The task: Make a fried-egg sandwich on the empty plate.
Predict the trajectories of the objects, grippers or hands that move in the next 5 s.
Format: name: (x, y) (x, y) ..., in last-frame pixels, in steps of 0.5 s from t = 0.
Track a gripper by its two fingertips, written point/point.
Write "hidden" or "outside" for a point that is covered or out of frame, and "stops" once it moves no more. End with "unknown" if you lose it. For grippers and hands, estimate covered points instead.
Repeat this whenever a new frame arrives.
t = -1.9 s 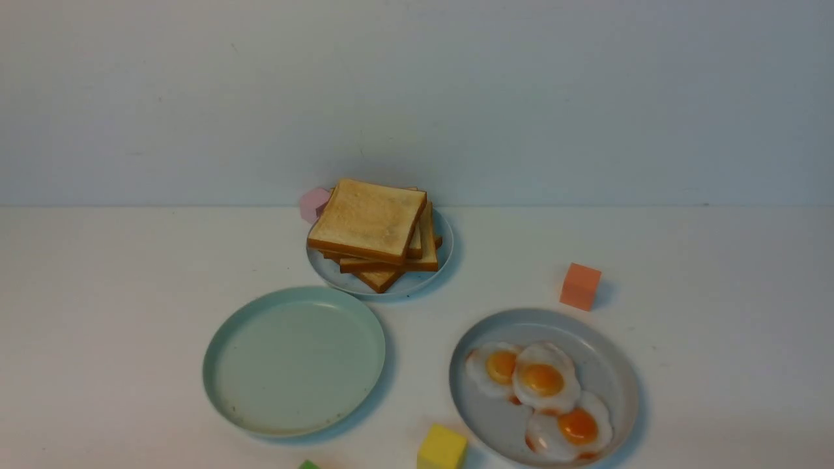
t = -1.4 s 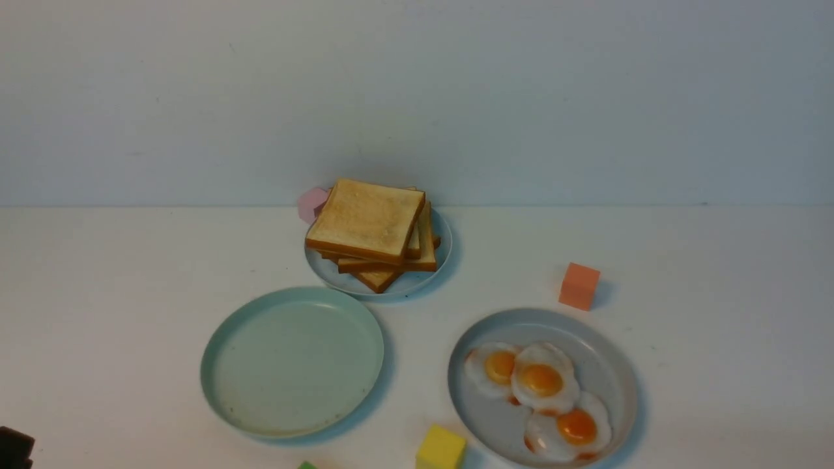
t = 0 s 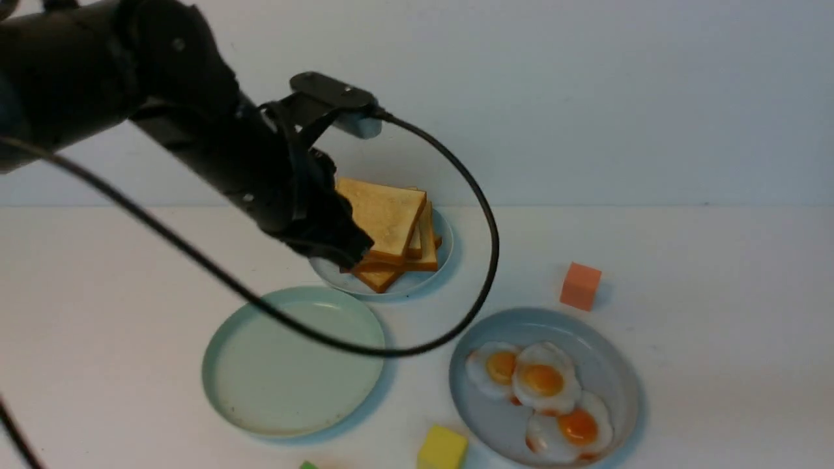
slice of toast: (369, 221) (370, 219) (372, 216) (366, 188) (343, 166) (288, 248) (299, 342) (300, 357) (301, 366) stops
robot's left gripper: (350, 254)/(350, 254) (340, 232)/(343, 243) (351, 218)/(357, 254) (355, 235)/(356, 239) (351, 148)/(353, 152) (281, 296)/(284, 300) (302, 362)/(305, 367) (299, 362)/(309, 380) (314, 283)/(344, 302) (119, 454)/(119, 454) outside
robot's right gripper: outside outside outside outside outside outside outside outside (805, 378)/(809, 375) (597, 412)/(601, 408) (513, 420)/(562, 371)

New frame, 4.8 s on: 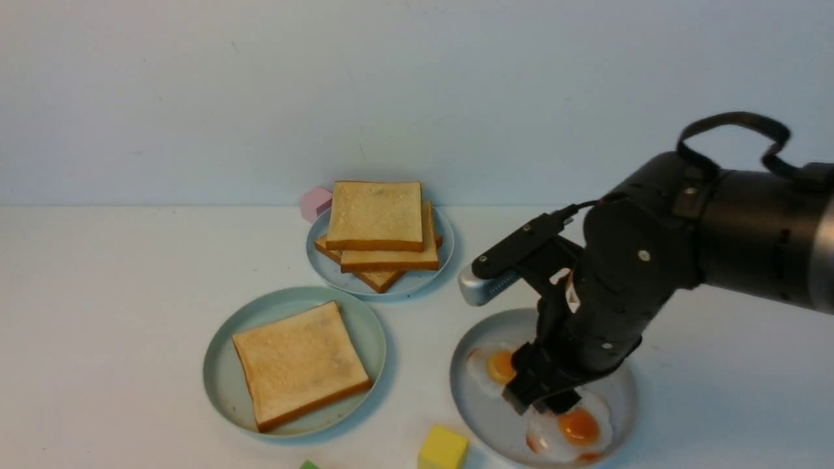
fried egg: (545, 378) hidden hidden (560, 298) hidden hidden hidden (291, 374) stops
robot's left gripper: outside outside outside outside outside (3, 459)/(3, 459) (3, 459)/(3, 459) (3, 462)/(4, 462) outside (353, 293)/(353, 293) (356, 243)/(361, 249)
robot's right gripper: (536, 401)/(573, 367) (519, 425)/(557, 377) (529, 410)/(548, 378) (549, 354)/(554, 348) (381, 303)/(386, 294) (296, 356)/(299, 348) (295, 364)/(300, 346) (304, 385)/(333, 313) (514, 285)/(518, 281) (796, 389)/(796, 388) outside

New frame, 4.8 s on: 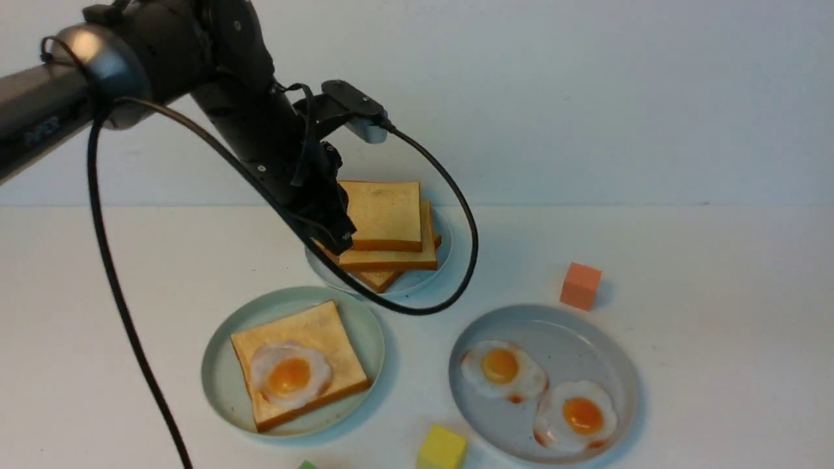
slice of toast: (375, 216) (375, 216) (375, 216) (375, 216) (374, 212) (358, 158) (292, 236) (293, 348) (298, 359) stops
robot's left gripper: (341, 249)/(341, 249) (356, 225)/(368, 253) (368, 210)/(379, 241) (368, 214)/(375, 247) (370, 224)/(376, 248) (372, 181)/(375, 187) (293, 274)/(298, 281) (304, 360)/(307, 367) (305, 375)/(307, 383) (300, 341)/(318, 380) (230, 315)/(230, 315)
robot's right gripper: outside outside outside outside outside outside outside (817, 371)/(823, 365) (813, 387)/(819, 380) (810, 398)/(817, 389) (810, 398)/(818, 387)

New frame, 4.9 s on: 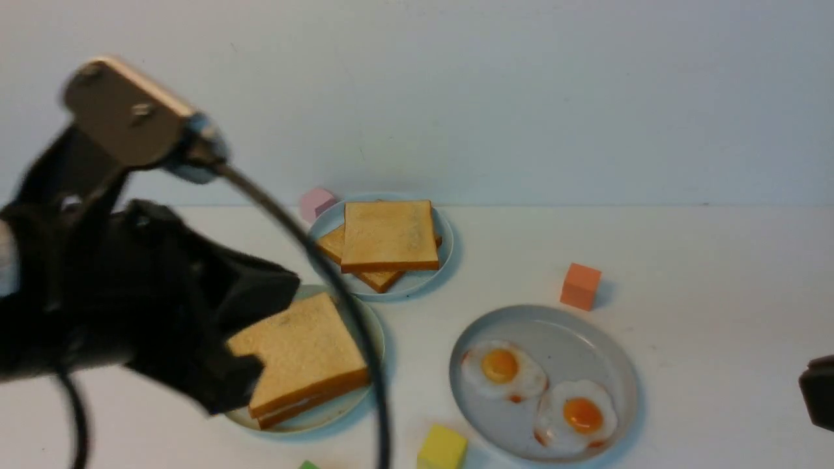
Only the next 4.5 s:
robot's left gripper: (276, 286)/(285, 293) outside outside outside outside outside (64, 452)/(64, 453) outside stops
robot's right gripper: (810, 399)/(817, 388) (812, 394)/(815, 390) (814, 393)/(814, 392) outside outside stops

